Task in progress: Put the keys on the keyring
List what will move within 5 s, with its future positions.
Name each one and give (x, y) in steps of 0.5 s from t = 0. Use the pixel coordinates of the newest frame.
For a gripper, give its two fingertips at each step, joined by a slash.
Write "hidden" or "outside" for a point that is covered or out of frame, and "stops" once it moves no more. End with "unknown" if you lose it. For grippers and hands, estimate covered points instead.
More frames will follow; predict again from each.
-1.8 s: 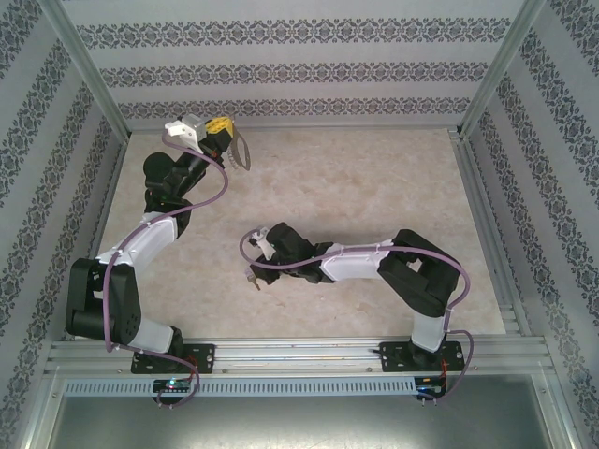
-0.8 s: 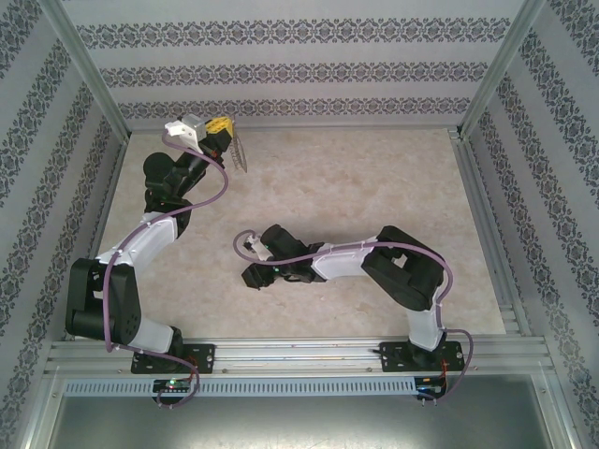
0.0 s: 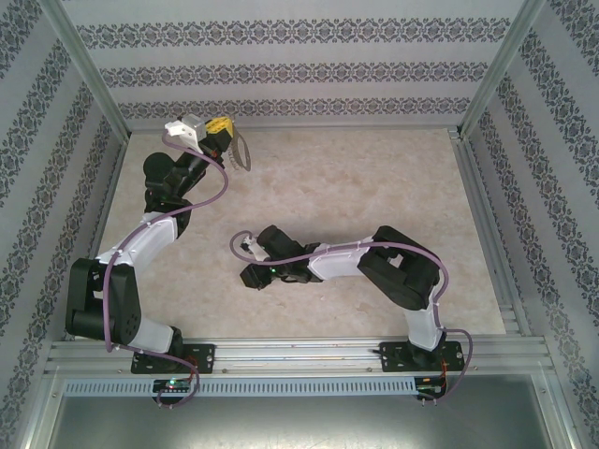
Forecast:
metal keyring holder with rings: (240, 151) (240, 150) (241, 150) (242, 149) (242, 149) (242, 149) (242, 149) (248, 154) (284, 185) (309, 210) (318, 224)
key with pink head: (253, 280) (253, 280) (253, 280) (253, 281) (253, 282) (253, 282) hidden (310, 226) (327, 213) (336, 208) (333, 213)
robot's left gripper: (228, 120)/(228, 120) (228, 120)/(228, 120) (228, 120)/(228, 120) (228, 120)/(228, 120) (228, 120)/(228, 120) (228, 120)/(228, 120) (228, 120)/(229, 121) (233, 124)/(233, 124) (278, 157)/(278, 157) (301, 190)/(301, 190) (314, 206)/(314, 206)
robot's right gripper: (243, 278)/(248, 274) (244, 277)/(252, 271) (246, 277)/(254, 271) (245, 277)/(253, 272) (242, 277)/(248, 273) (247, 275)/(248, 274) (261, 269)/(261, 269) (294, 232)/(294, 232) (334, 201)/(335, 201) (340, 201)/(341, 201) (341, 204)/(341, 204)

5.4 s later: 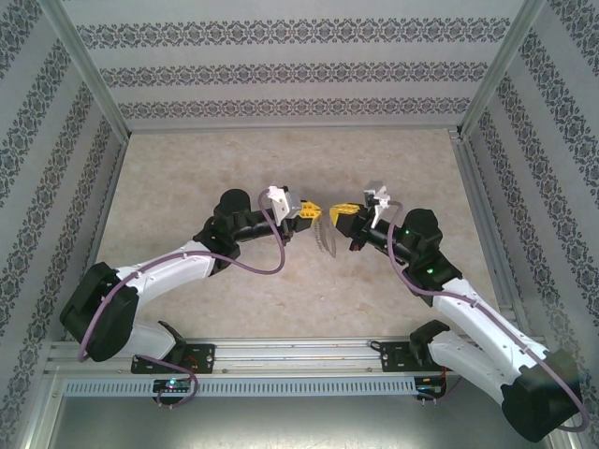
metal keyring holder with rings: (325, 235) (325, 237) (324, 236) (321, 231) (320, 229) (322, 229) (317, 219) (308, 205) (312, 206) stops
key with pink head: (331, 216) (328, 216) (326, 214) (326, 211) (327, 210) (328, 211) (322, 205) (314, 195) stops
robot's left gripper: (320, 212)/(320, 212) (322, 214)/(322, 214) (322, 213)/(322, 214) (321, 211)/(321, 211) (320, 209)/(320, 209) (321, 204)/(321, 204) (313, 192)/(314, 192) (311, 183)/(311, 183) stops
robot's right gripper: (331, 210)/(331, 210) (328, 211)/(328, 211) (327, 210)/(327, 210) (330, 207)/(330, 207) (328, 208)/(328, 208) (334, 206)/(341, 200) (342, 196)/(351, 192) (331, 185)/(338, 180) (324, 186)/(328, 180) (320, 183)/(322, 180) (320, 181)/(321, 181)

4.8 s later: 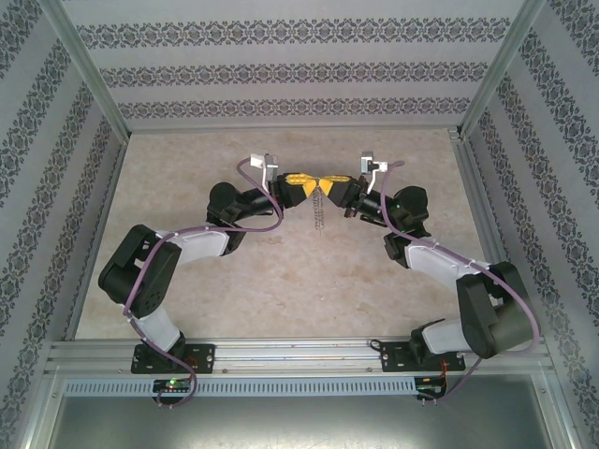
metal keyring holder with rings: (318, 208) (313, 201) (312, 210) (310, 211) (308, 212) (307, 215) (307, 217) (309, 213) (308, 210) (307, 207) (308, 202)
robot's left gripper: (314, 182)/(314, 182) (310, 176)/(312, 181) (286, 161)/(292, 171) (288, 160)/(296, 172) (298, 172)/(303, 184) (302, 183)/(304, 192) (306, 185)/(307, 192) (310, 188)/(310, 191) (310, 186)/(310, 186) (310, 181)/(310, 181) (310, 179)/(310, 179)
robot's right gripper: (321, 181)/(321, 181) (320, 182)/(320, 182) (322, 189)/(322, 189) (319, 187)/(319, 187) (314, 190)/(314, 190) (314, 191)/(314, 191) (313, 189)/(313, 189) (313, 189)/(313, 189) (317, 187)/(322, 181) (322, 190)/(328, 184) (312, 196)/(318, 190)

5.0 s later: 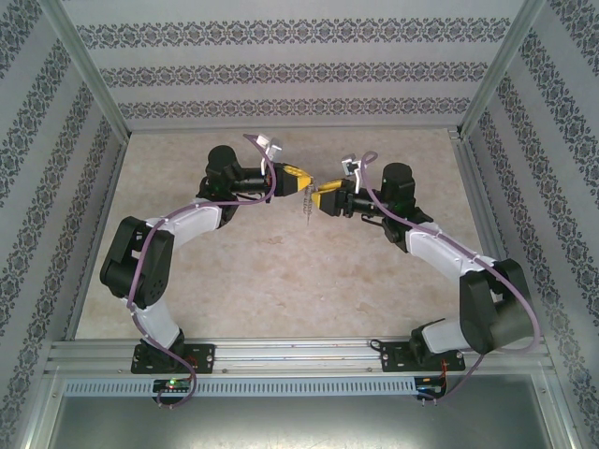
robot's left gripper: (310, 179)/(310, 179) (309, 177)/(309, 177) (309, 176)/(309, 176) (308, 177)/(308, 177) (305, 173)/(305, 173) (301, 176)/(301, 176) (305, 177)/(305, 177) (306, 178)/(306, 178) (307, 177)/(307, 177) (306, 177)/(306, 177) (301, 168)/(305, 176)
robot's right gripper: (312, 196)/(318, 190) (314, 195)/(315, 193) (310, 199)/(310, 199) (306, 203)/(307, 201) (319, 219)/(326, 214) (331, 188)/(339, 187) (315, 175)/(320, 174) (313, 173)/(315, 173) (310, 176)/(312, 176) (311, 179)/(311, 179) (313, 180)/(314, 180)

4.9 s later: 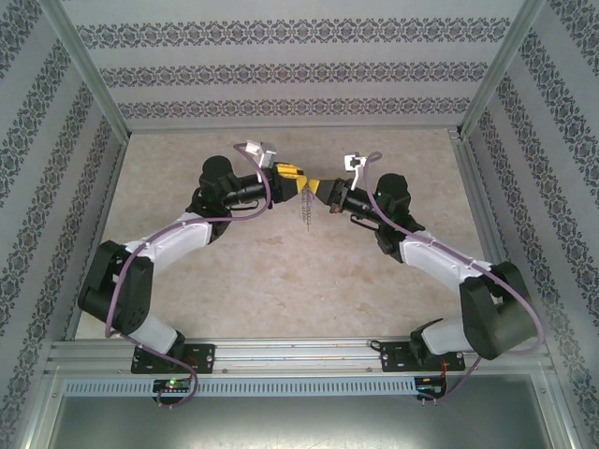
metal keyring holder with rings: (306, 207) (312, 216) (314, 219) (309, 218) (303, 220) (310, 221) (314, 219) (311, 214) (313, 210) (315, 209) (309, 210)
key with pink head: (310, 195) (318, 205) (320, 210) (317, 210) (316, 210) (317, 210) (317, 207) (319, 200) (318, 197) (319, 193) (319, 191)
robot's left gripper: (303, 173)/(306, 179) (298, 170)/(304, 181) (302, 184)/(306, 196) (307, 188)/(309, 199) (308, 193)/(309, 200) (312, 194)/(312, 201) (315, 195)/(315, 195) (315, 189)/(315, 189) (315, 187)/(315, 187) stops
robot's right gripper: (311, 182)/(311, 182) (322, 190)/(322, 190) (317, 197)/(317, 197) (315, 198)/(315, 198) (315, 197)/(315, 196) (314, 197)/(314, 197) (315, 196)/(319, 191) (333, 203)/(343, 195) (318, 210)/(328, 202) (318, 199)/(325, 193) (318, 200)/(318, 200)

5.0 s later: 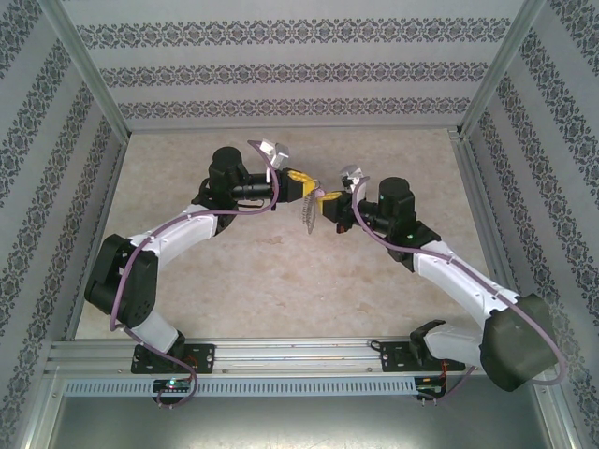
metal keyring holder with rings: (309, 210) (312, 203) (310, 204) (309, 205) (309, 198) (306, 200) (307, 200) (308, 201) (309, 201) (312, 205) (316, 210)
robot's left gripper: (314, 184)/(314, 184) (314, 185)/(314, 185) (313, 183)/(313, 184) (312, 180)/(312, 180) (309, 176)/(309, 176) (308, 173)/(308, 173) (310, 173)/(310, 173) (311, 173)/(311, 174) (312, 174)/(312, 174) (313, 174)/(313, 174) (312, 173)/(315, 179)
robot's right gripper: (318, 200)/(318, 200) (307, 206)/(307, 206) (308, 206)/(308, 206) (312, 217)/(320, 209) (329, 195)/(339, 190) (321, 176)/(326, 174) (317, 172)/(319, 170) (317, 172)/(317, 171) (316, 171)/(318, 170) (316, 169)/(316, 169) (323, 172)/(323, 172)

